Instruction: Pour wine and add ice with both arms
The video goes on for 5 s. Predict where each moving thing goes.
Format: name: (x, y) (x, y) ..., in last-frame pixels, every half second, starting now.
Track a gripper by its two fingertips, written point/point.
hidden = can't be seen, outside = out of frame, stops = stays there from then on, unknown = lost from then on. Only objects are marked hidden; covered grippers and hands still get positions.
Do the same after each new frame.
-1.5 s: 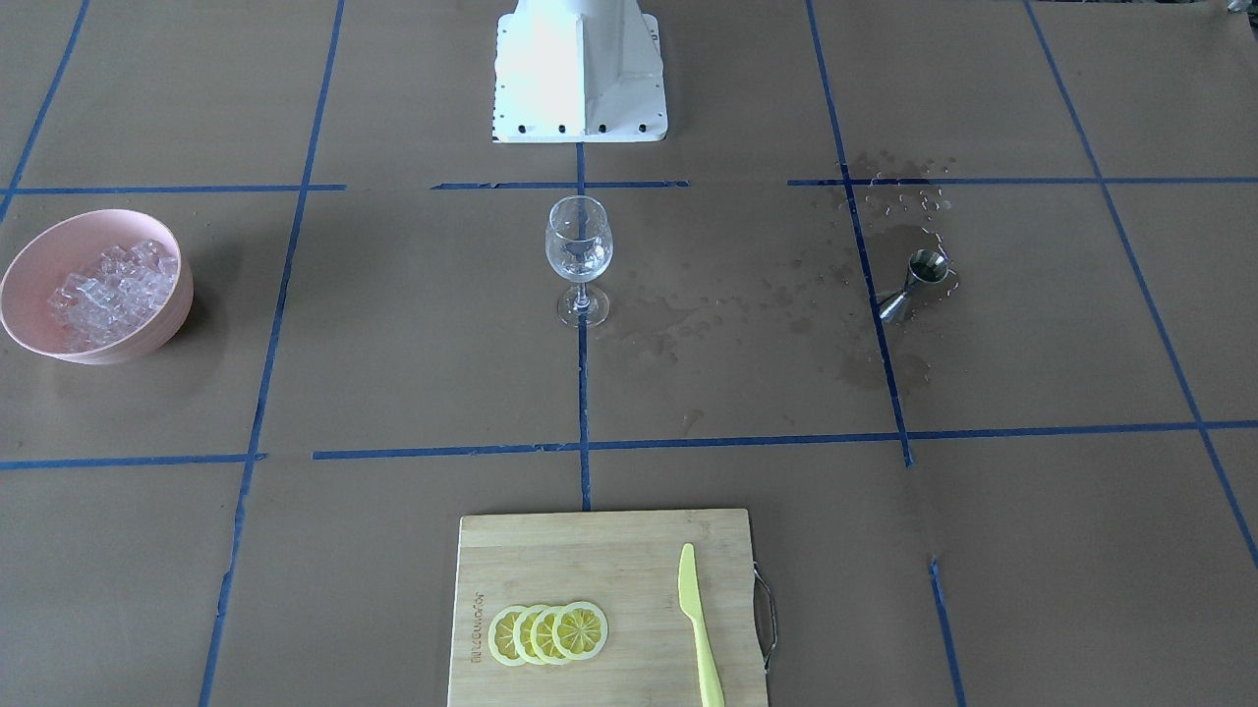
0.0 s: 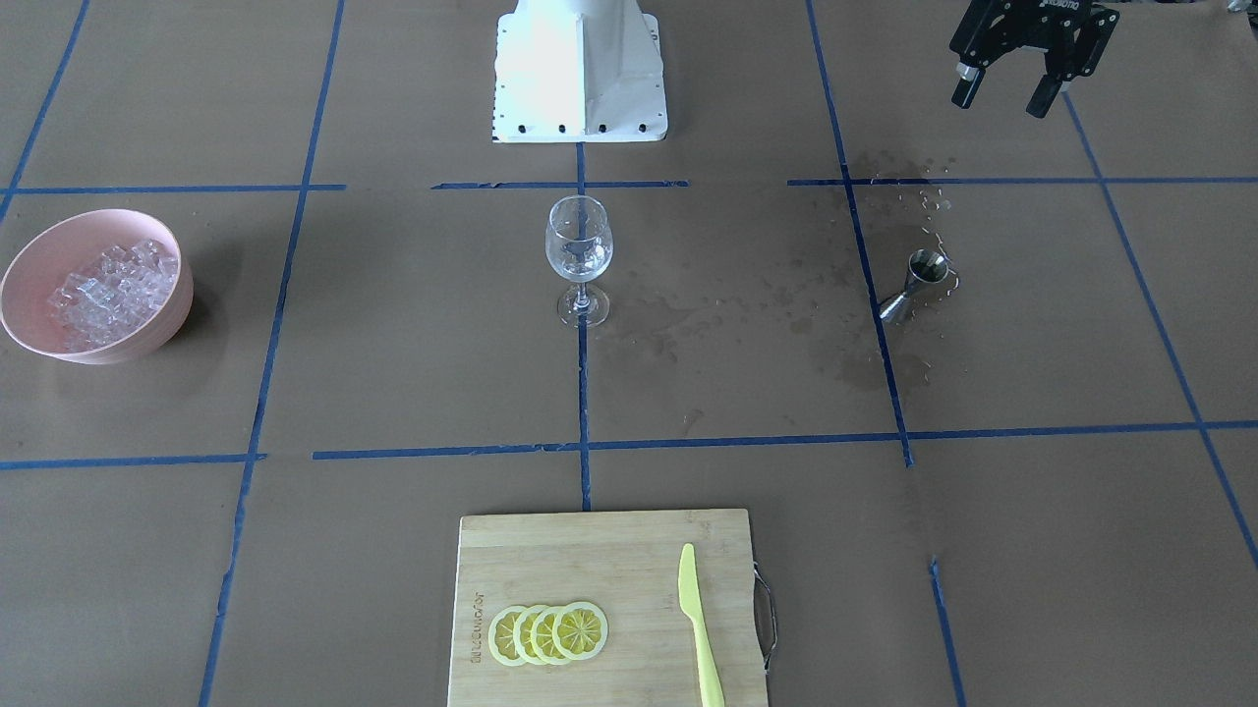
robot's left gripper: (1033, 117)/(963, 108) (977, 129)/(915, 130) (933, 154)/(876, 162) (923, 205)/(866, 214) (907, 235)/(853, 243) (938, 257)/(883, 268) (954, 280)/(899, 295) (952, 294)/(899, 310) (944, 303)/(900, 317) (929, 314)/(914, 318) (920, 300)/(906, 304)

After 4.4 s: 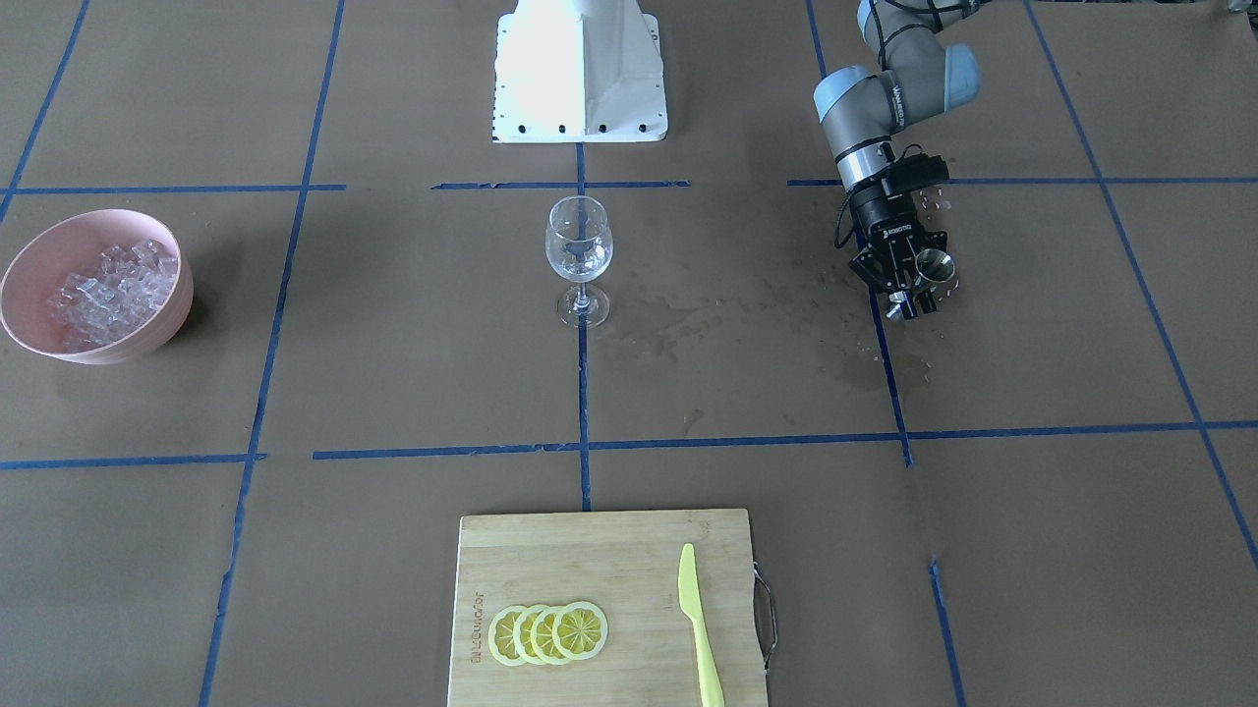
steel jigger: (922, 283) (912, 267) (903, 251) (876, 229) (835, 202) (794, 176) (730, 163) (677, 162) (664, 161) (651, 159) (648, 163)
robot's left gripper: (931, 313)/(913, 319) (922, 306)/(908, 310) (911, 278)/(896, 281) (901, 254)/(884, 256) (875, 233)/(857, 234) (819, 211)/(799, 210) (730, 191)/(709, 189) (675, 190)/(654, 188) (651, 198)/(630, 194) (662, 198)/(642, 196) (678, 210)/(658, 210)
robot's right gripper: outside outside outside outside (42, 278)/outside (76, 274)/outside stops

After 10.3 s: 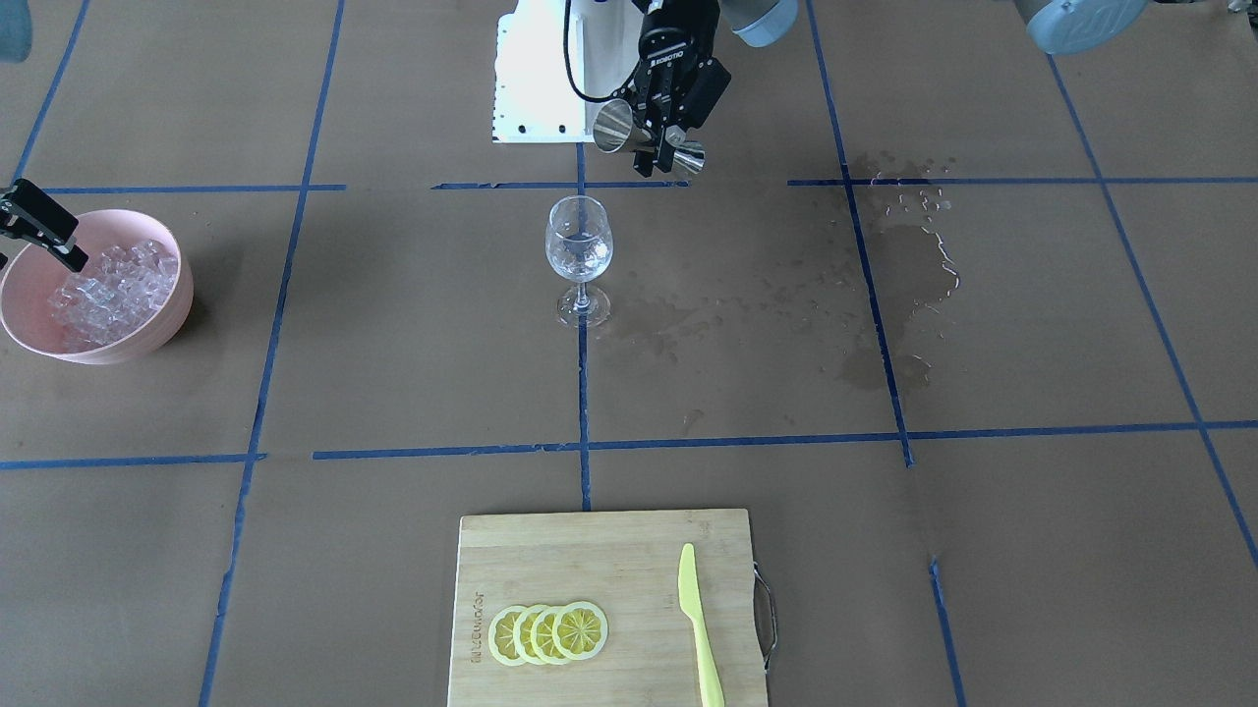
steel jigger: (645, 139) (683, 134) (722, 129) (832, 149) (928, 166) (967, 172) (971, 175) (968, 177) (965, 177) (963, 177) (960, 186)
clear ice cube: (90, 293) (90, 293) (90, 293) (90, 293) (90, 293) (90, 293) (90, 293) (90, 293) (90, 292) (90, 291) (134, 267)
robot's left gripper: (661, 170)/(645, 173) (685, 167)/(667, 170) (728, 174)/(708, 173) (838, 187)/(819, 184) (946, 204)/(927, 202) (969, 206)/(950, 204) stops
robot's right gripper: (82, 266)/(7, 269) (84, 268)/(9, 270) (85, 268)/(11, 271) (86, 269)/(12, 271) (89, 270)/(15, 271) (101, 283)/(26, 281) (127, 295)/(56, 292) (127, 290)/(60, 286) (112, 293)/(83, 291) (109, 290)/(91, 289) (130, 262)/(111, 263)

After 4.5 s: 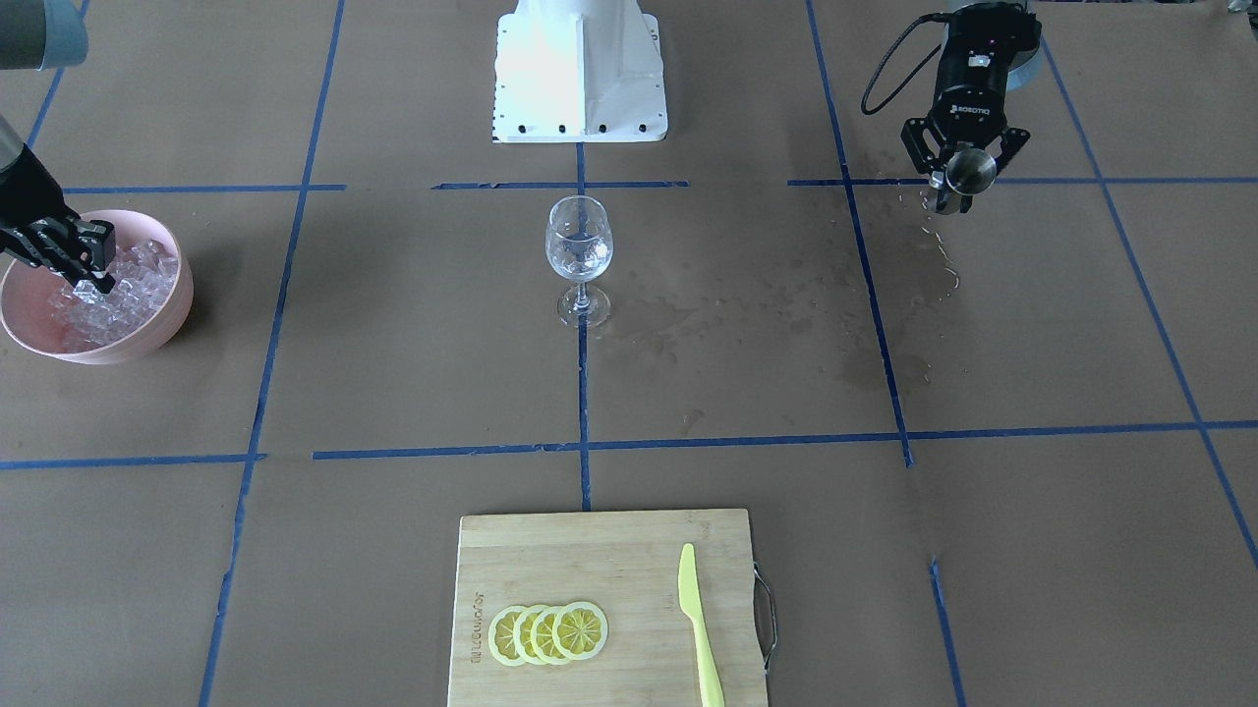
steel jigger: (963, 177) (960, 186) (956, 198) (936, 237) (918, 251) (907, 261) (910, 265) stops
clear ice cube: (90, 291) (136, 266) (182, 242) (247, 230) (288, 218) (318, 209) (329, 207) (339, 204) stops
robot's left gripper: (964, 210)/(945, 208) (962, 212)/(943, 210) (959, 228)/(941, 225) (937, 259)/(921, 257) (903, 280)/(888, 278) (909, 283)/(894, 282) (915, 287)/(900, 285) stops
robot's right gripper: (110, 290)/(91, 289) (131, 260)/(112, 262) (203, 238)/(186, 242) (266, 226)/(251, 231) (316, 210)/(302, 215) (338, 203)/(324, 209) (352, 199)/(338, 205) (359, 197)/(345, 202) stops

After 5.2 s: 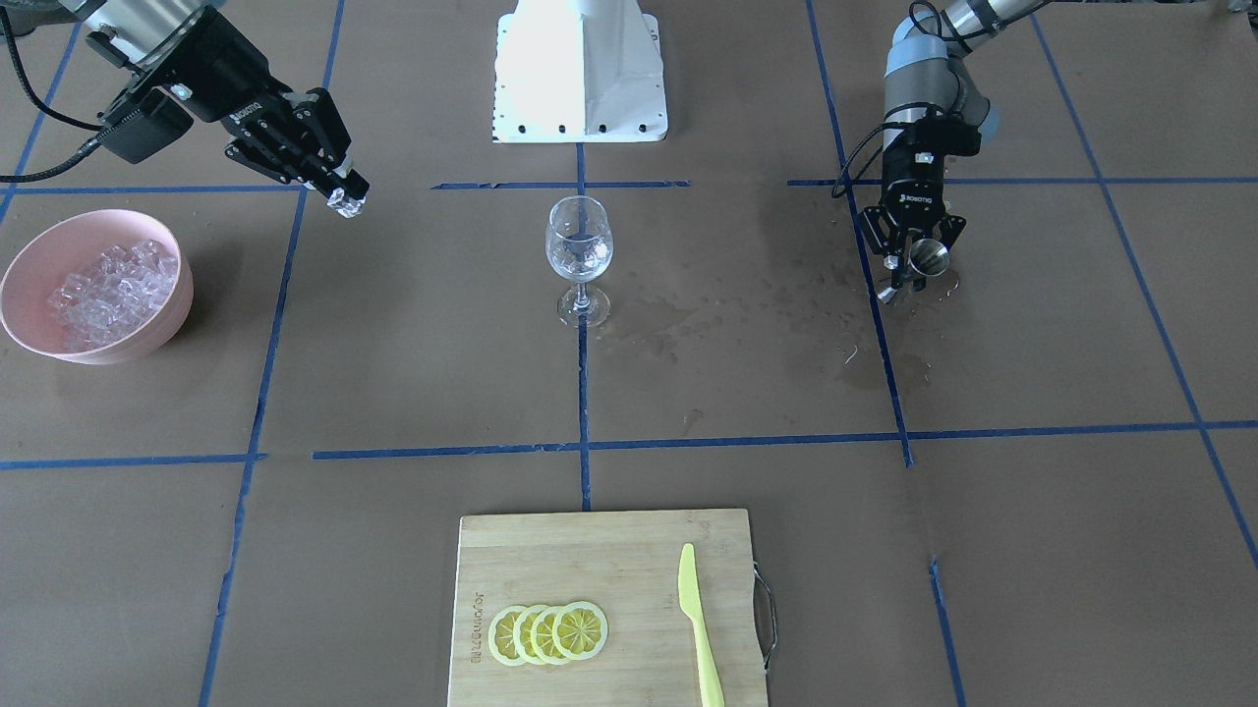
clear ice cube: (346, 202) (347, 203) (347, 204) (348, 204) (353, 201) (369, 199) (386, 197) (453, 183) (537, 165) (550, 174) (563, 183)
robot's left gripper: (917, 290)/(899, 288) (918, 290)/(898, 288) (921, 290)/(895, 287) (931, 288)/(884, 283) (937, 287)/(872, 277) (949, 265)/(885, 249) (922, 247)/(860, 225) (930, 228)/(868, 205) (968, 216)/(904, 196) (978, 215)/(914, 197) (980, 217)/(915, 199)
robot's right gripper: (365, 195)/(350, 201) (366, 195)/(351, 201) (366, 196)/(351, 202) (367, 196)/(353, 202) (372, 194)/(357, 200) (377, 192)/(362, 198) (393, 192)/(378, 198) (461, 180)/(445, 186) (553, 159)/(536, 165) (580, 165)/(562, 170) (589, 178)/(571, 183)

